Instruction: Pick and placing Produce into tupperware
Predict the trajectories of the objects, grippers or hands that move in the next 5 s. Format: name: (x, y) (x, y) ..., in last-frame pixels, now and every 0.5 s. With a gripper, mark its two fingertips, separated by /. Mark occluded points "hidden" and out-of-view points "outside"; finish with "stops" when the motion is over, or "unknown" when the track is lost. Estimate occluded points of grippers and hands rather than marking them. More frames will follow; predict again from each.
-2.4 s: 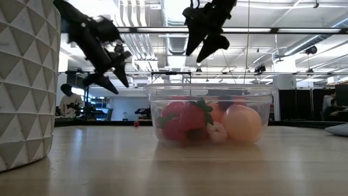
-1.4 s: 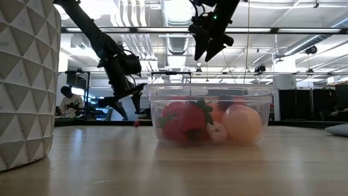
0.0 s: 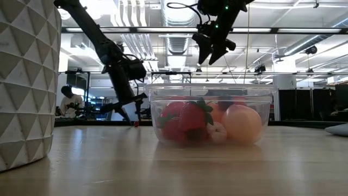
robot's left gripper: (132, 124)/(139, 122) (134, 124)/(141, 121) (136, 123)/(140, 121) (132, 128)/(136, 126) (132, 127)/(136, 125) (133, 125)/(134, 124) (141, 108)/(143, 107) (163, 75)/(164, 74) (172, 64)/(172, 62) (177, 94)/(186, 83) (147, 46)/(158, 30)
robot's right gripper: (200, 64)/(210, 64) (201, 66)/(210, 66) (205, 68)/(214, 68) (211, 70)/(219, 69) (211, 70)/(219, 70) (212, 71)/(220, 70) (213, 71)/(221, 70) (221, 78)/(229, 77) (230, 82)/(239, 83) (226, 76)/(234, 77) (210, 105)/(211, 105)

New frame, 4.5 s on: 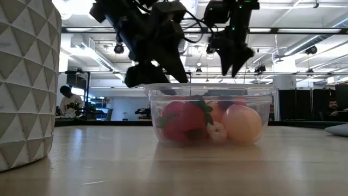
robot's left gripper: (177, 94)/(186, 83) (147, 46)/(158, 30) (134, 29)/(144, 16) (133, 37)/(144, 25) (132, 38)/(144, 27) (132, 38)/(144, 26) (132, 38)/(144, 26) (130, 29)/(140, 15) (125, 21)/outside outside outside
robot's right gripper: (226, 76)/(234, 77) (210, 105)/(211, 105) (203, 123)/(203, 122) (201, 125)/(202, 124) (201, 128)/(201, 127) (200, 123)/(201, 123) (207, 103)/(208, 104) (210, 54)/(208, 59) (202, 67)/(202, 73) outside outside

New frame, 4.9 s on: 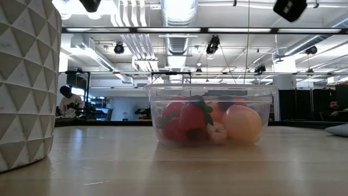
robot's left gripper: outside (91, 11)/outside (87, 42)/(78, 23) (89, 59)/(82, 44) (89, 69)/(82, 55) (89, 74)/(82, 61) (89, 74)/(82, 62) (89, 74)/(82, 62) (89, 73)/(82, 61) (95, 59)/(94, 45) (94, 58)/(95, 46)
robot's right gripper: outside outside/(314, 11) (314, 4)/(305, 16) (298, 9)/(290, 21) (299, 16)/(293, 29) (319, 49)/(310, 62) (305, 56)/(299, 67) (306, 56)/(299, 67) (304, 57)/(298, 67) (295, 60)/(291, 70) (294, 58)/(289, 68)

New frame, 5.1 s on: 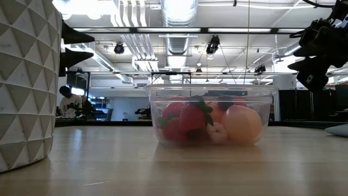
robot's left gripper: (94, 59)/(96, 47) (93, 57)/(95, 44) (94, 59)/(96, 46) (82, 37)/(62, 24) (92, 50)/(82, 42) (93, 53)/(84, 48) stops
robot's right gripper: (294, 58)/(289, 68) (294, 59)/(289, 69) (294, 59)/(289, 69) (294, 60)/(289, 70) (294, 60)/(289, 70) (293, 60)/(289, 69) (293, 60)/(289, 69) (290, 62)/(286, 71) (282, 32)/(276, 37) (285, 31)/(278, 39) (288, 35)/(280, 44)

